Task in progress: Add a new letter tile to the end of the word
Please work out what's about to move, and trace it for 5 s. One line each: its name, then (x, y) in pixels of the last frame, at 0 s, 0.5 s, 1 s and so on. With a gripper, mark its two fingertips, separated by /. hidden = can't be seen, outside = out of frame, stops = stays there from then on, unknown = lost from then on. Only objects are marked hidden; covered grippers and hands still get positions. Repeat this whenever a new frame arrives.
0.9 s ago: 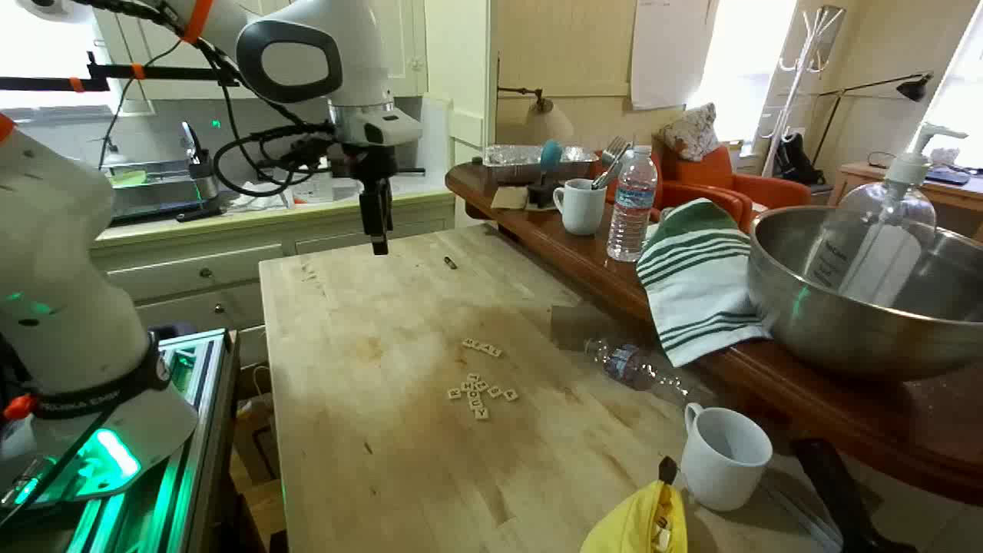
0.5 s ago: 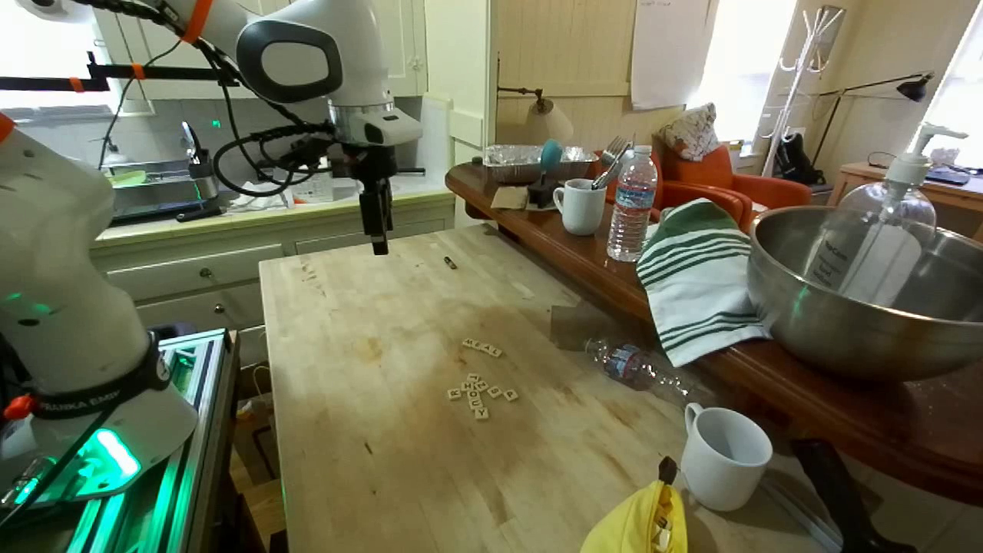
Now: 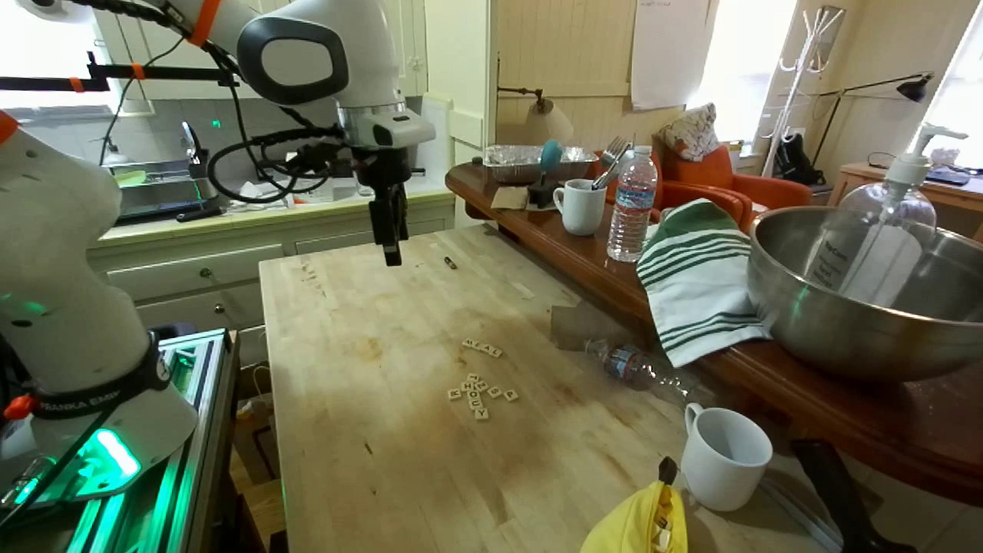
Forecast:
cream letter tile: (495, 390) (495, 390) (495, 390) (495, 390) (495, 390) (495, 390) (496, 389) (499, 384) (502, 372) (505, 364) (508, 359)
gripper: (396, 265)/(402, 242) (430, 302)/(423, 266) (452, 329)/(434, 293) (461, 333)/(443, 297) (490, 368)/(479, 346) (489, 380)/(488, 379) (497, 393)/(497, 392) (502, 389)/(502, 389) (504, 375)/(503, 374) (507, 368)/(507, 368) (510, 364)/(509, 363)

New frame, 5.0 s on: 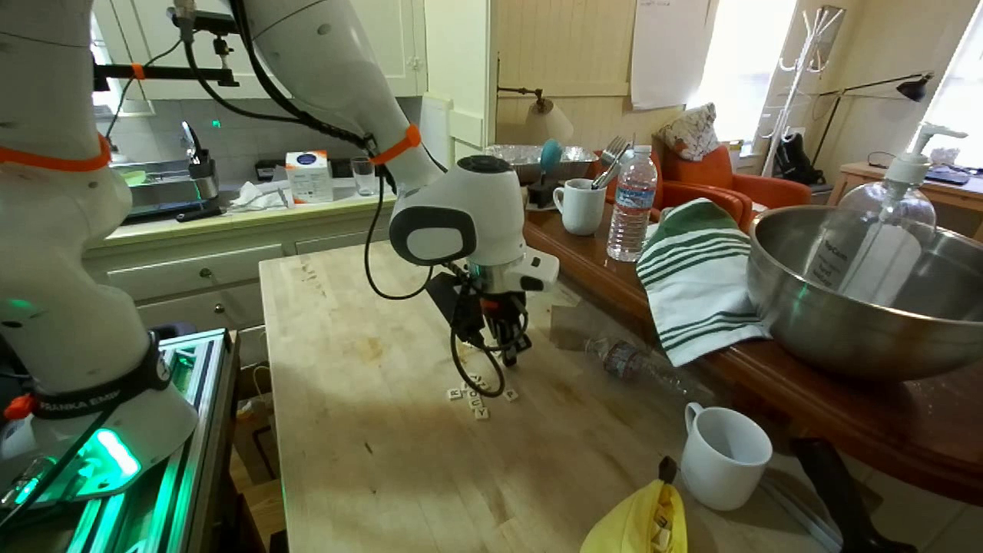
gripper: (510, 364)/(509, 363) (509, 361)/(509, 361) (508, 359)/(508, 359) (508, 358)/(507, 358) (506, 356)/(506, 356) (506, 355)/(506, 355) (506, 355)/(505, 355) (504, 354)/(504, 354) (502, 345)/(502, 345) (491, 330)/(487, 328) (496, 330)/(472, 318)

